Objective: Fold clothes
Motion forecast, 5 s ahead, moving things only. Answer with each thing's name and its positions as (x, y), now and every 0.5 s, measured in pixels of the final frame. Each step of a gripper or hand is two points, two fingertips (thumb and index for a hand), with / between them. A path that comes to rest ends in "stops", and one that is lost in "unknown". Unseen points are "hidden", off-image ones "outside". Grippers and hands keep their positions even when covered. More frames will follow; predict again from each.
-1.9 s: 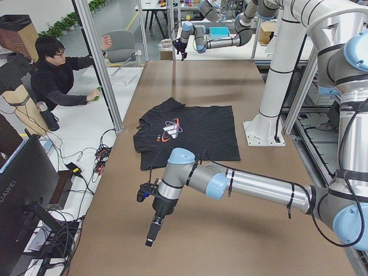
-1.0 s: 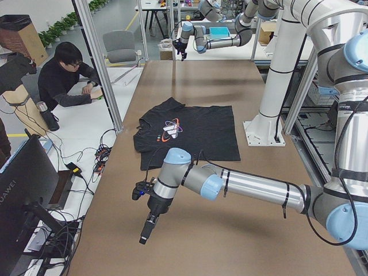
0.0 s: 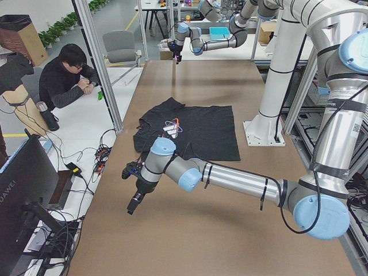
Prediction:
left gripper: (129, 214)/(131, 211) (130, 194)/(131, 191) (131, 173)/(132, 170) (131, 161)/(132, 158) (130, 161)/(131, 158) (129, 162)/(130, 159) (129, 162)/(130, 159) (128, 162)/(129, 159) (128, 162)/(129, 159) (128, 162)/(129, 159) (130, 161)/(132, 158)
right gripper: (177, 64)/(179, 63) (174, 73)/(176, 72) (172, 82)/(174, 80) (170, 89)/(172, 87) (170, 93)/(172, 92) (170, 98)/(172, 97) (170, 101)/(171, 100) (168, 99)/(169, 99) (166, 98)/(167, 98) (164, 97)/(165, 97) (163, 102)/(164, 101)

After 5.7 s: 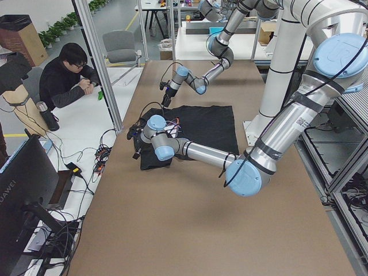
left gripper: (135, 159)/(136, 156) (140, 167)/(142, 163) (142, 169)/(143, 166) (144, 171)/(145, 169) (145, 167)/(146, 166) (146, 157)/(147, 155) (148, 146)/(148, 145) (153, 140)/(154, 138) (159, 136)/(160, 134) (157, 133)/(159, 131) (154, 125)/(155, 122)

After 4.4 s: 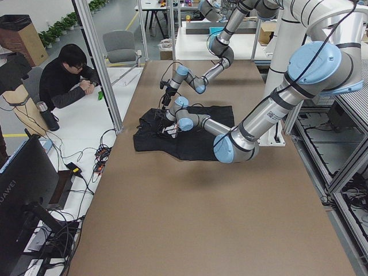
left gripper: (158, 135)/(159, 132) (154, 126)/(156, 124) (160, 129)/(162, 126) (168, 134)/(170, 131) (179, 136)/(180, 133) (189, 138)/(191, 136) (199, 140)/(201, 137) (199, 140)/(201, 138) (200, 140)/(201, 138) (205, 141)/(206, 138) (210, 141)/(212, 139)
right gripper: (163, 109)/(164, 109) (161, 105)/(163, 104) (165, 98)/(167, 97) (170, 91)/(171, 90) (186, 92)/(188, 91) (203, 94)/(205, 93) (220, 96)/(222, 95) (224, 101)/(225, 100) (227, 106)/(229, 105) (228, 105)/(229, 104) (228, 103)/(229, 103)

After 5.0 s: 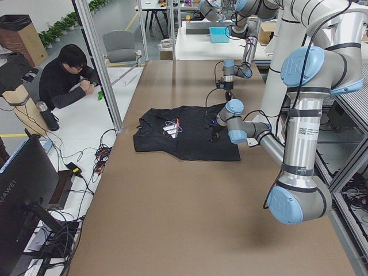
black printed T-shirt: (188, 132) (188, 132) (188, 132) (188, 132) (188, 132) (188, 131) (189, 131) (195, 128) (203, 126) (207, 124) (200, 125)
left gripper: (210, 141)/(212, 139) (223, 153)/(224, 150) (234, 163)/(234, 160) (235, 164)/(236, 161) (237, 164)/(237, 162) (238, 158)/(239, 156) (239, 152)/(240, 150) (235, 142)/(236, 141) (229, 132)/(230, 130) (222, 124)/(224, 123) (210, 127)/(211, 126)
right gripper: (228, 103)/(229, 103) (227, 104)/(228, 104) (227, 104)/(228, 104) (226, 104)/(227, 104) (226, 104)/(227, 104) (225, 102)/(227, 102) (225, 99)/(226, 99) (228, 92)/(229, 92) (232, 83)/(233, 83) (232, 77)/(234, 76) (218, 77)/(219, 77)
human hand on the left: (87, 81)/(90, 83) (87, 81)/(90, 83) (87, 81)/(90, 83) (88, 80)/(91, 83) (89, 80)/(93, 82) (90, 80)/(94, 83) (92, 81)/(96, 83) (79, 71)/(84, 74) (62, 59)/(68, 62) (49, 49)/(55, 53) outside
human hand on the right: (87, 88)/(86, 93) (87, 88)/(86, 93) (87, 88)/(86, 93) (87, 88)/(86, 93) (87, 88)/(86, 93) (87, 88)/(86, 93) (87, 88)/(86, 94) (75, 78)/(73, 83) (59, 65)/(58, 69) (47, 54)/(45, 59) outside

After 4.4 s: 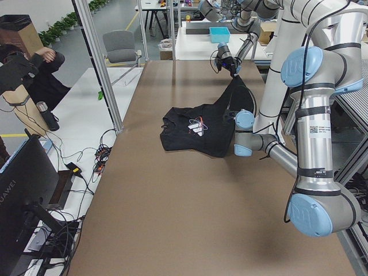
black printed T-shirt: (209, 124) (201, 124) (194, 125) (188, 126) (187, 125) (186, 125) (186, 126) (186, 127) stops
left gripper: (225, 123)/(226, 122) (212, 126)/(214, 125) (200, 129)/(201, 128) (188, 132)/(189, 131) (178, 134)/(179, 134) (171, 137)/(172, 136) (173, 142)/(174, 141) (172, 144)/(174, 143) (170, 144)/(172, 143) (167, 143)/(170, 142) (166, 143)/(169, 142)
right gripper: (235, 76)/(236, 76) (221, 77)/(222, 77) (207, 78)/(208, 78) (193, 78)/(194, 78) (186, 81)/(187, 81) (179, 84)/(181, 84) (177, 89)/(179, 89) (179, 92)/(181, 92) (182, 93)/(185, 93) (186, 93)/(190, 94) (191, 96)/(195, 96)

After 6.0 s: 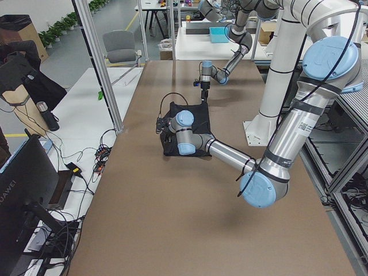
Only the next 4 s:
black printed T-shirt: (186, 130) (186, 130) (191, 130) (195, 130) (199, 131) (202, 131) (204, 131) stops
left gripper: (166, 142)/(170, 141) (166, 142)/(170, 141) (165, 142)/(169, 141) (164, 142)/(168, 141) (163, 141)/(167, 140) (165, 142)/(169, 141) (167, 142)/(172, 141) (178, 151)/(183, 150) (191, 162)/(196, 161)
right gripper: (202, 103)/(206, 103) (205, 103)/(207, 103) (214, 103)/(216, 103) (223, 103)/(225, 102) (230, 103)/(232, 102) (229, 103)/(232, 103) (229, 104)/(233, 104) (216, 102)/(220, 102) (200, 100)/(203, 100)

